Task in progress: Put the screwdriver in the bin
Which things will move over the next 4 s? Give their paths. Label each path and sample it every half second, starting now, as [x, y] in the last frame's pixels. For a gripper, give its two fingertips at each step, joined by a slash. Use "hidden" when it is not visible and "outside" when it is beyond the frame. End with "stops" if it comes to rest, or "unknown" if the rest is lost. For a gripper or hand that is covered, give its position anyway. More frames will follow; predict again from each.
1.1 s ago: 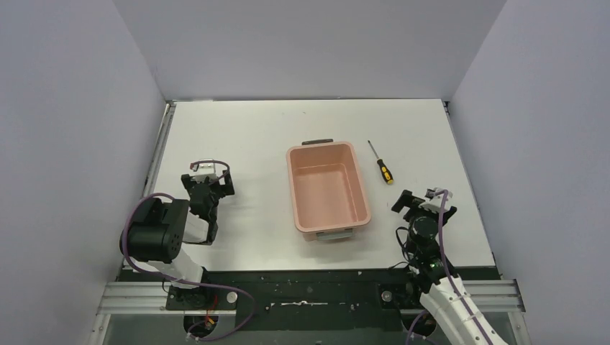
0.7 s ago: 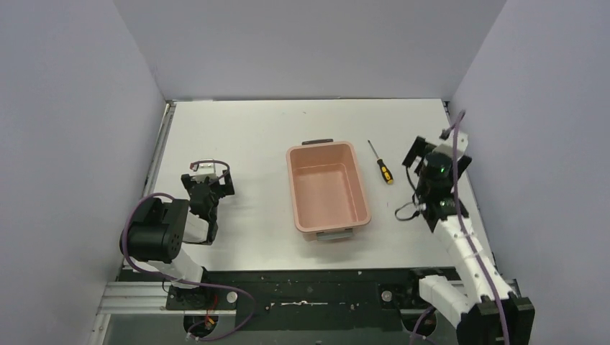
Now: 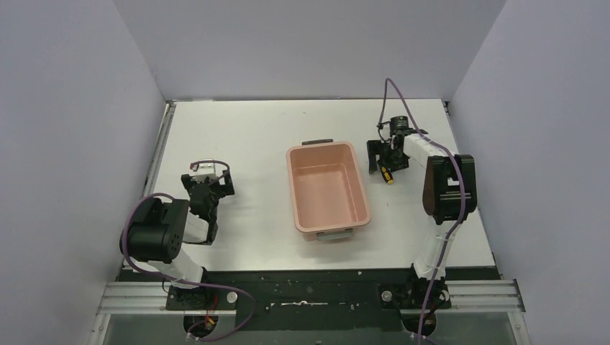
black and yellow screwdriver: [381, 163] [365, 161] [323, 152] hidden hidden [333, 203] stops
right gripper: [372, 172]/[402, 168] [364, 171]/[373, 170] [325, 171]/[334, 170] [322, 203]/[331, 202] [319, 208]/[341, 206] [324, 171]/[371, 168] [364, 153]/[417, 151] [381, 186]/[428, 189] [384, 189]/[431, 196]

